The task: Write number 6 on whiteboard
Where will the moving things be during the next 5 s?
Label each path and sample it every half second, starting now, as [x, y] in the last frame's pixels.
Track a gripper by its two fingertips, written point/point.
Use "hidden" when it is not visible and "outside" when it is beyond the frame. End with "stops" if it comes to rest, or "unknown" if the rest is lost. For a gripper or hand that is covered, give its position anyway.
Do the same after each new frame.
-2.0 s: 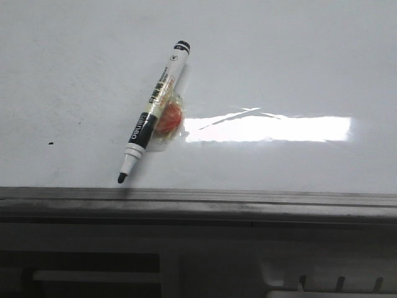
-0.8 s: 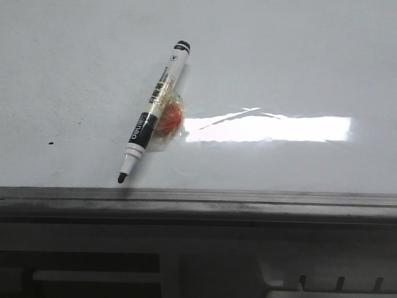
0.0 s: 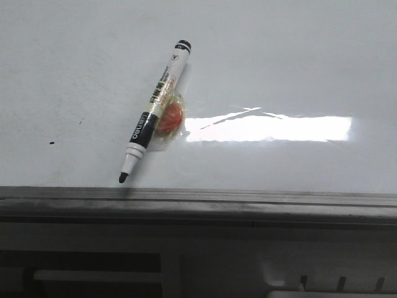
black whiteboard marker with taped red magnet: [156, 110] [156, 110] [156, 110] [155, 109] [153, 108] [192, 110] [202, 107] [200, 109] stops
left black gripper: outside outside [87, 53]/[58, 61] [116, 95]/[94, 75] [145, 136]/[131, 89] [157, 173]/[146, 130] [138, 185]/[135, 137] [128, 188]/[129, 139] [131, 187]/[131, 138] [133, 185]/[132, 136] [135, 179]/[133, 132]
right black gripper: outside outside outside outside outside outside [374, 74]/[363, 63] [265, 32]/[281, 44] [228, 64]/[251, 71] [197, 93]/[226, 96] [194, 116]/[221, 112]

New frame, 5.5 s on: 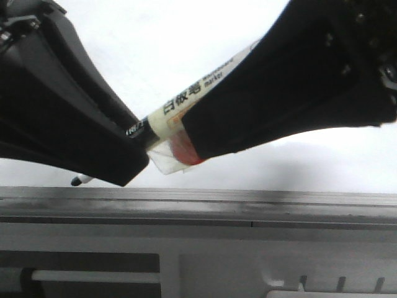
black whiteboard marker with taped red magnet: [195, 107] [197, 110] [198, 115] [227, 95] [297, 39] [324, 36] [310, 55] [294, 118] [322, 114] [322, 96] [295, 80]
right black gripper: [191, 139]/[217, 127] [171, 110]/[226, 112] [167, 94]/[232, 103] [207, 75]/[254, 78] [292, 21]/[323, 22] [320, 19]/[344, 19] [305, 38]/[329, 39] [288, 103]/[312, 104] [319, 97]/[342, 98] [320, 79]/[342, 79] [293, 61]/[317, 60]

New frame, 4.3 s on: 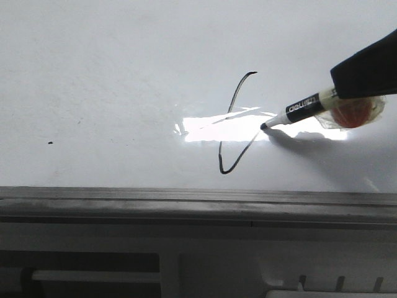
black whiteboard marker with taped red magnet: [336, 102] [300, 88] [287, 69] [274, 49] [261, 30] [220, 67] [219, 72] [222, 74] [216, 72] [173, 75] [165, 72]
left black gripper: outside outside outside outside [5, 34]/[33, 24] [157, 127]/[147, 63] [198, 171]/[191, 133] [200, 185]/[198, 156] [205, 178]/[190, 147] [204, 131]/[178, 136] [221, 97]/[181, 124]
right black gripper: [335, 84]/[357, 86] [297, 70]/[319, 70] [287, 47]/[312, 46] [277, 23]/[305, 23] [267, 0]/[298, 0] [201, 39]/[245, 37] [195, 49]/[238, 47] [196, 54]/[239, 49] outside outside outside

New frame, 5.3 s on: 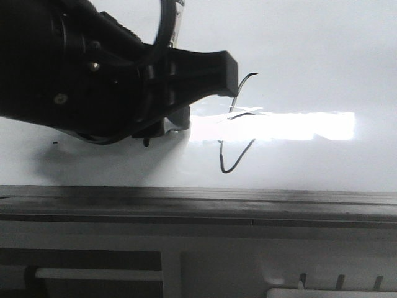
black whiteboard marker with taped red magnet: [165, 70] [171, 68] [176, 66] [176, 69] [172, 74] [168, 82] stops
left black gripper: [234, 79]/[186, 117] [241, 67]/[197, 114] [248, 55]/[208, 110] [243, 49]/[214, 111] [251, 43]/[234, 107] [238, 39]/[228, 106] [195, 14]/[198, 81] outside outside outside outside

